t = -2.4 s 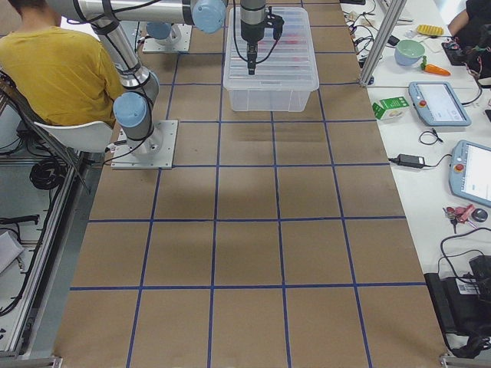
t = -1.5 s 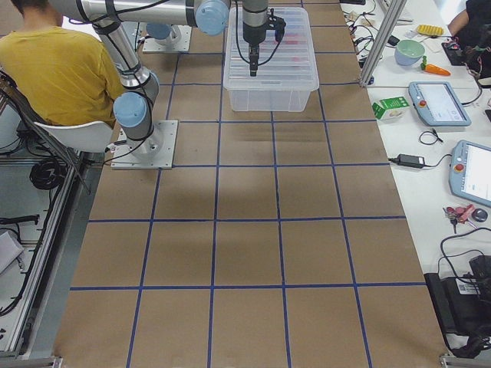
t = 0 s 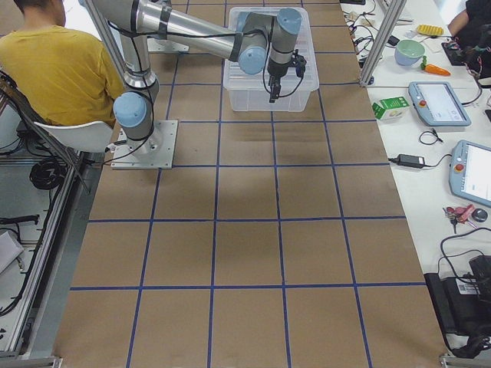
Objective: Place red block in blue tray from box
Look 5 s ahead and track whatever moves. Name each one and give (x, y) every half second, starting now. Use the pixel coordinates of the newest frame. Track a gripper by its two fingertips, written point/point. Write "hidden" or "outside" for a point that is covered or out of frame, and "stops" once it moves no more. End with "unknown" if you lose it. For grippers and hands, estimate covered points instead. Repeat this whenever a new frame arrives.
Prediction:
clear plastic box lid: (270, 48) (270, 48) (271, 49) (271, 52) (272, 54) (272, 60) (272, 65) (272, 70) stops
robot's right gripper: (271, 86)/(272, 102) (271, 87)/(272, 103) (272, 88)/(274, 104) (272, 90)/(276, 105) (273, 94)/(277, 110) (274, 102)/(279, 119) (275, 110)/(280, 126) (275, 113)/(280, 130) (275, 115)/(279, 132) (273, 97)/(277, 114) (262, 69)/(261, 86)

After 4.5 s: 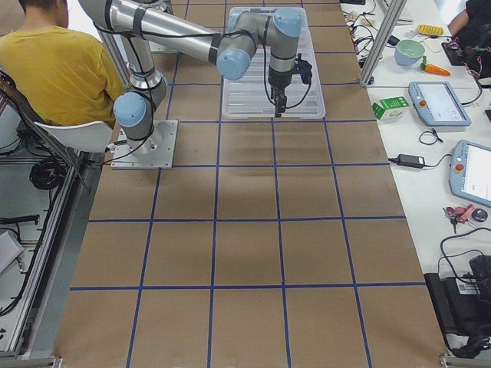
robot's left gripper: outside outside (263, 8)/(263, 17) (262, 17)/(261, 27) (263, 23)/(263, 32) (262, 29)/(262, 38) (261, 34)/(260, 42) (259, 36)/(258, 44) (259, 39)/(258, 47) (258, 40)/(258, 48) (258, 43)/(258, 49)
robot's right gripper: (274, 99)/(278, 116) (263, 71)/(262, 88) (258, 62)/(256, 78) stops

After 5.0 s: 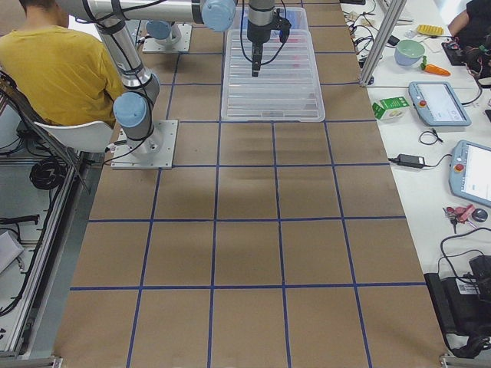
robot's left gripper: (257, 43)/(257, 49) (259, 44)/(259, 47) (265, 27)/(265, 30) (272, 3)/(272, 6) outside (271, 4)/(270, 6) (271, 11)/(270, 13) (272, 3)/(271, 8) outside outside outside
robot's right gripper: (256, 60)/(255, 76) (256, 60)/(255, 75) (256, 59)/(255, 74) (256, 58)/(255, 74) (256, 59)/(255, 74) (256, 60)/(255, 75) (256, 60)/(255, 76) (256, 60)/(255, 76) (256, 61)/(255, 76) (264, 70)/(263, 86) (271, 98)/(271, 116)

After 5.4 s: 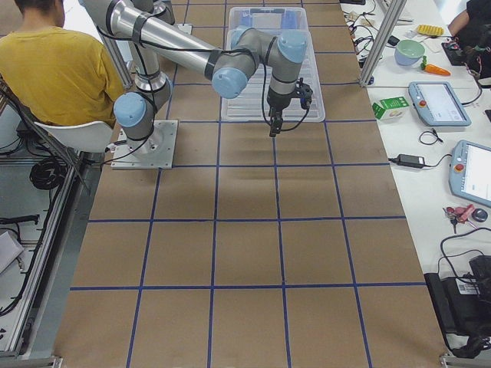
clear plastic box lid: (272, 74) (272, 74) (272, 74) (272, 72) (272, 67) (272, 57) (271, 50) stops
robot's right gripper: (272, 117)/(273, 136) (267, 126)/(268, 144) (267, 125)/(267, 143) (266, 123)/(267, 141) (267, 115)/(268, 133) (267, 104)/(268, 120) (266, 95)/(266, 110) (269, 90)/(269, 105) (270, 70)/(270, 85) (258, 52)/(257, 68) (252, 57)/(252, 73)

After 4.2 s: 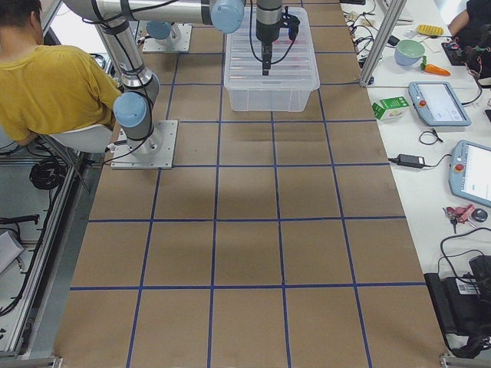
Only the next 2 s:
robot's right gripper: (265, 58)/(265, 74) (255, 52)/(254, 69) (252, 59)/(251, 75) stops

